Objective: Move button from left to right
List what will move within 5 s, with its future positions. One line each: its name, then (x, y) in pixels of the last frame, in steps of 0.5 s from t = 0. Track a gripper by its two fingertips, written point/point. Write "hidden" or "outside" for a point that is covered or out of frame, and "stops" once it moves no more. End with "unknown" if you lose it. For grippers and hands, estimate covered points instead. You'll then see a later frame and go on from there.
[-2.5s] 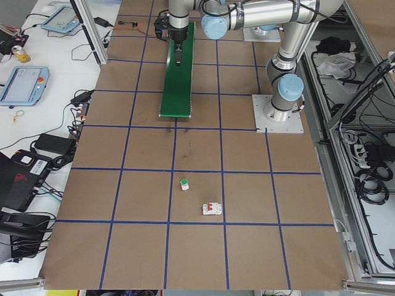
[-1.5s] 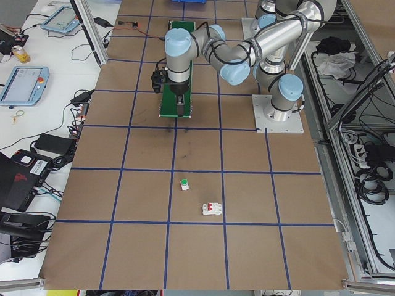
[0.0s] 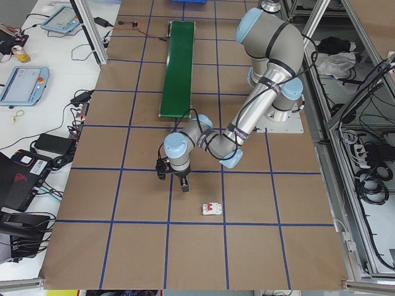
white push button with green cap: (185, 184) (185, 184) (184, 181) (183, 173) (173, 134) (163, 95) (165, 93) (168, 99) (172, 104) (173, 104) (174, 99)
black two-finger gripper: (186, 192)/(185, 181) (186, 194)/(185, 183) (185, 190)/(185, 181) (183, 178)/(183, 173) (173, 139)/(173, 134) (162, 100)/(163, 95) (163, 98)/(164, 93) (167, 104)/(168, 99) (170, 109)/(171, 104) (170, 109)/(171, 102) (173, 100)/(173, 93)

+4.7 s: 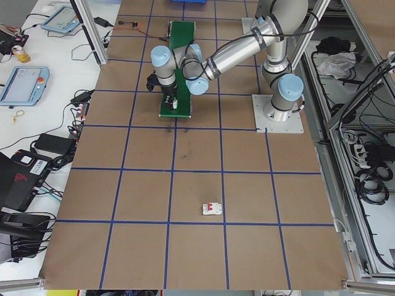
white push button with green cap: (173, 104) (174, 96) (175, 89) (176, 82) (176, 76) (176, 70) (177, 67) hidden hidden hidden hidden
black two-finger gripper: (170, 109)/(171, 102) (175, 95)/(175, 87) (179, 80)/(179, 73) (180, 75)/(180, 67) stops

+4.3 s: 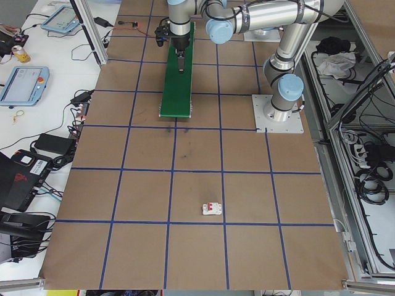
black two-finger gripper: (181, 72)/(181, 65) (180, 73)/(180, 65) (179, 73)/(179, 66) (178, 74)/(178, 66) (178, 75)/(178, 67) (177, 76)/(177, 68) (177, 76)/(177, 69) stops

